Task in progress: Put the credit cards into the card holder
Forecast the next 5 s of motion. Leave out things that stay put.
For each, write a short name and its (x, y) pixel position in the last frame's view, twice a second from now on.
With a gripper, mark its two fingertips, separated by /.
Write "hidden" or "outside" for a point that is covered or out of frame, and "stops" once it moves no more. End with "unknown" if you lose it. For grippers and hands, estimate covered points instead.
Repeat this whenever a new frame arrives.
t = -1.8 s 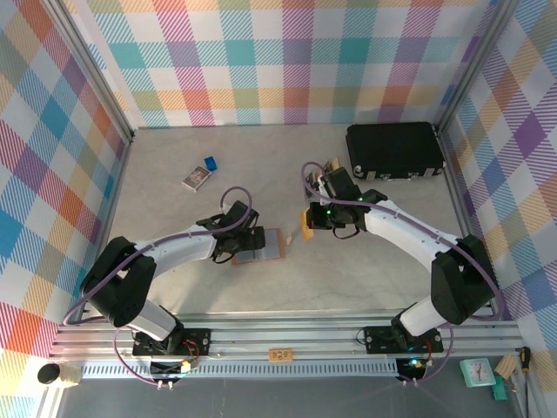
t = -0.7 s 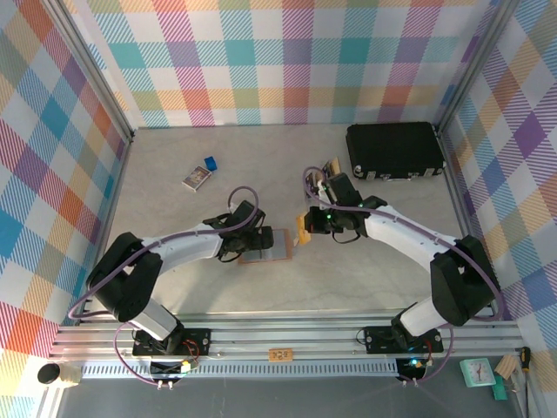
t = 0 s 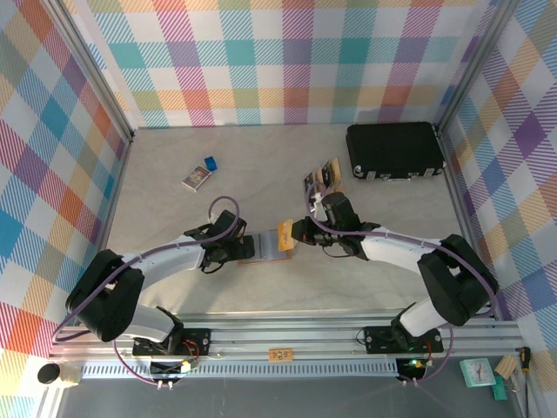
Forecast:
gold credit card: (285, 235) (278, 238) (273, 239) (270, 236) (268, 234) (268, 236) (267, 239) (266, 240) (265, 244) stops
robot's right gripper: (290, 232)/(290, 233) (281, 238)/(282, 238) (276, 236)/(276, 236) (273, 234)/(274, 234) (271, 232)/(272, 232) (271, 233)/(272, 233) (272, 236)/(272, 236) (270, 238)/(271, 238) (270, 242)/(270, 242) stops

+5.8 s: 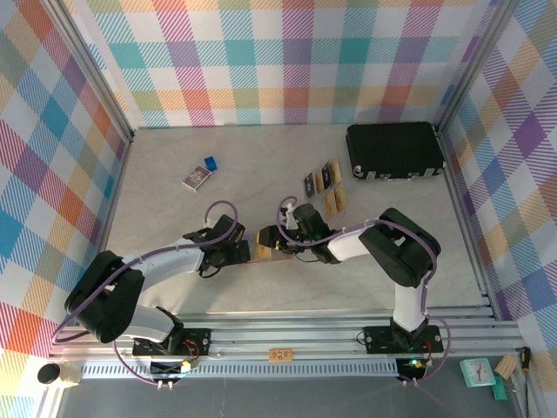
gold credit card: (263, 245) (266, 245) (267, 246) (266, 246) (260, 249) (253, 251) stops
robot's left gripper: (210, 257)/(240, 252) (202, 251)/(231, 243) (202, 255)/(232, 247) (203, 255)/(232, 248) (203, 255)/(232, 249) (203, 255)/(232, 249) (205, 252)/(234, 245) (208, 247)/(238, 239) (212, 251)/(242, 244) (208, 254)/(238, 248) (207, 262)/(237, 257)
robot's right gripper: (258, 238)/(268, 242) (264, 234)/(279, 236) (279, 235)/(283, 235) (275, 237)/(278, 237) (268, 240)/(270, 239) (258, 245)/(260, 244) (267, 239)/(270, 239) (275, 239)/(279, 239) (279, 235)/(288, 235) stops

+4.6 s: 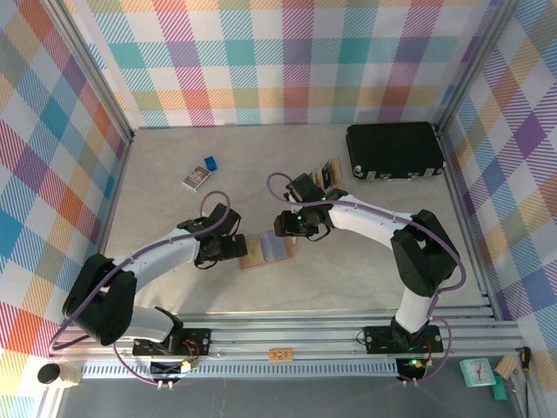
robot's right gripper: (278, 232)/(291, 232) (276, 235)/(289, 235) (277, 239)/(290, 239) (277, 242)/(289, 242) (278, 243)/(289, 243) (275, 237)/(287, 237) (278, 236)/(291, 235) (271, 235)/(283, 234) (272, 238)/(284, 237) (271, 240)/(283, 239) (260, 246)/(271, 246)

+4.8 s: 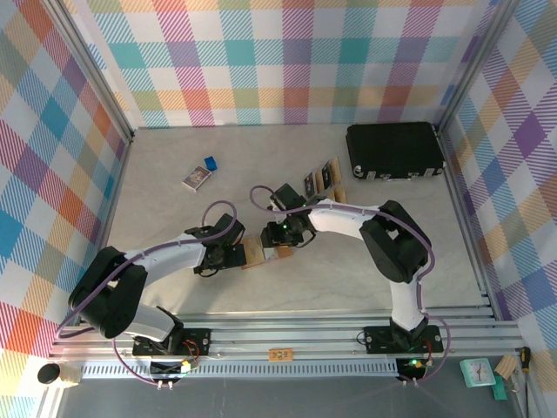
pink card holder with clear sleeves: (265, 248) (262, 249) (248, 253) (248, 253) (250, 253) (259, 253) (269, 253) stops
gold credit card: (253, 251) (250, 251) (235, 252) (235, 252) (237, 252) (246, 253) (256, 254) stops
robot's left gripper: (206, 264)/(236, 259) (206, 264)/(236, 259) (191, 257)/(221, 245) (186, 260)/(216, 248) (190, 261)/(220, 250) (193, 261)/(223, 251) (197, 264)/(227, 256) (212, 259)/(242, 252) (215, 260)/(245, 254) stops
robot's right gripper: (265, 245)/(276, 245) (255, 249)/(266, 249) (239, 253)/(250, 252) (239, 249)/(251, 248) (270, 244)/(285, 241) (283, 254)/(288, 253) (303, 247)/(306, 246) (293, 238)/(303, 237) (286, 242)/(296, 242) (282, 242)/(293, 242) (282, 245)/(295, 246)

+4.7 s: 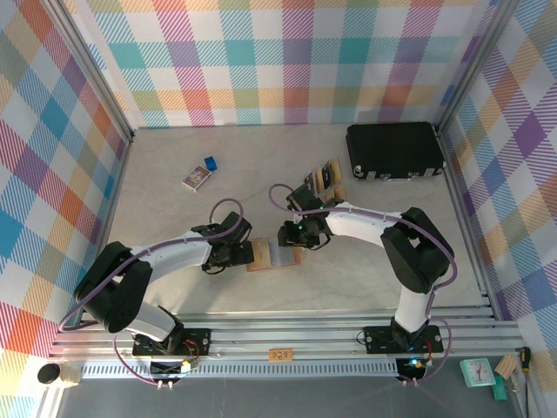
robot's left gripper: (215, 261)/(244, 256) (215, 261)/(245, 256) (215, 261)/(245, 256) (214, 261)/(244, 256) (209, 252)/(238, 242) (203, 251)/(231, 239) (206, 254)/(235, 244) (216, 254)/(246, 248) (223, 257)/(253, 254) (223, 260)/(253, 258) (217, 259)/(248, 257)
robot's right gripper: (282, 244)/(293, 244) (282, 246)/(294, 246) (273, 248)/(285, 249) (263, 245)/(274, 247) (252, 244)/(262, 248) (242, 254)/(252, 257) (264, 231)/(277, 231) (289, 235)/(303, 234) (300, 243)/(301, 242) stops

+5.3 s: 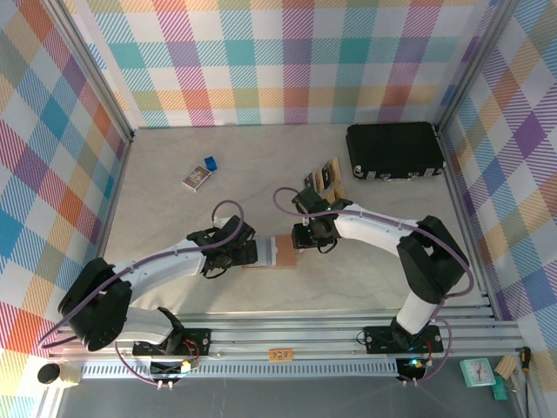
gold credit card: (331, 204) (331, 204) (331, 204) (330, 204) (330, 204) (330, 204) (329, 204) (330, 203) (330, 203) (328, 199) (326, 192)
robot's left gripper: (218, 255)/(248, 252) (218, 248)/(249, 244) (219, 241)/(250, 239) (217, 239)/(248, 237) (216, 239)/(247, 237) (216, 240)/(247, 238) (216, 240)/(247, 238) (216, 240)/(247, 238) (216, 240)/(247, 238) (217, 241)/(248, 239) (234, 242)/(263, 240)
robot's right gripper: (298, 243)/(309, 241) (303, 193)/(318, 191) (319, 190)/(331, 188) (324, 197)/(335, 195) (324, 199)/(334, 197) (324, 199)/(331, 198) (326, 197)/(330, 196) stops

